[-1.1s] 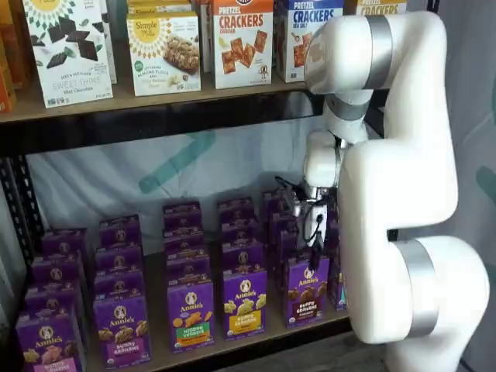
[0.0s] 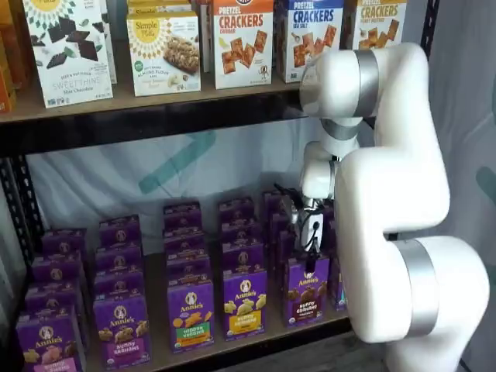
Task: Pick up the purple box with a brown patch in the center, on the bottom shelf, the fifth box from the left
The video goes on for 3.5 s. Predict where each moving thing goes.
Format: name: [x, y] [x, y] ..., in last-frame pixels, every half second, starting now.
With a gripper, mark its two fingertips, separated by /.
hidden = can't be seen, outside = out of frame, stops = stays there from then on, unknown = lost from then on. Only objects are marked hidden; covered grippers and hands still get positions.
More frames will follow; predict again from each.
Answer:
robot gripper: [310, 272]/[305, 258] [311, 280]/[306, 265] [310, 286]/[305, 270] [308, 288]/[305, 275] [308, 288]/[305, 277] [308, 288]/[304, 277] [311, 284]/[307, 274] [312, 282]/[308, 272]

